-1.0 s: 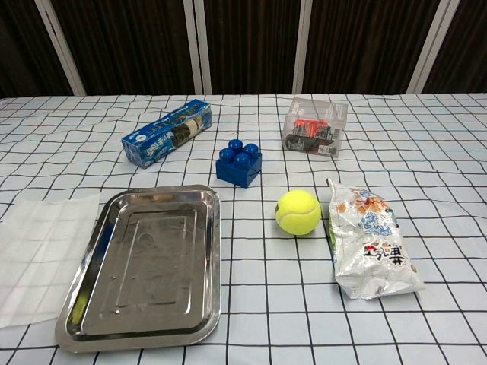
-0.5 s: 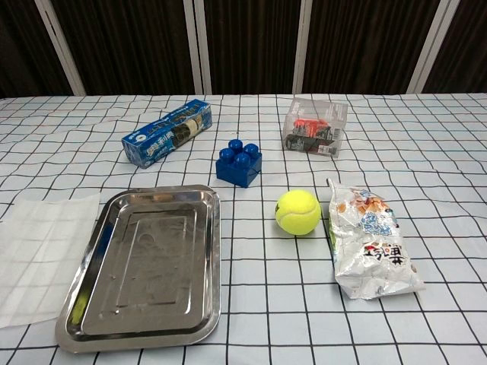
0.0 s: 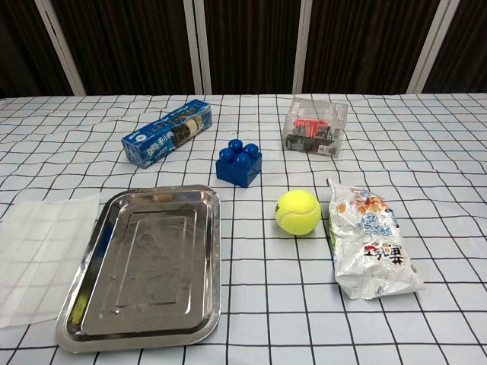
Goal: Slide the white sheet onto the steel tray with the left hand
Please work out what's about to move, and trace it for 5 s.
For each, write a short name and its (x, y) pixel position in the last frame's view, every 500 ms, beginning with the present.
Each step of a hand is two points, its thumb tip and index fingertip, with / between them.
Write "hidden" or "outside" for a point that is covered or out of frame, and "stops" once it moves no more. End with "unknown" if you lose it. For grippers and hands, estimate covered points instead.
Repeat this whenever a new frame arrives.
white paper sheet: (35, 259) (35, 259) (35, 259) (24, 228) (58, 186) (118, 187) (145, 227) (148, 251) (147, 267) (143, 264) (143, 264)
five-fingered robot hand: outside (0, 300)/(0, 251) (0, 294)/(0, 274) (0, 212)/(0, 205) (21, 143)/(21, 138) (68, 168)/(69, 164) (95, 233)/(98, 228) (105, 284)/(109, 279) (98, 303)/(103, 298) (97, 294)/(104, 288) (85, 301)/(122, 275)

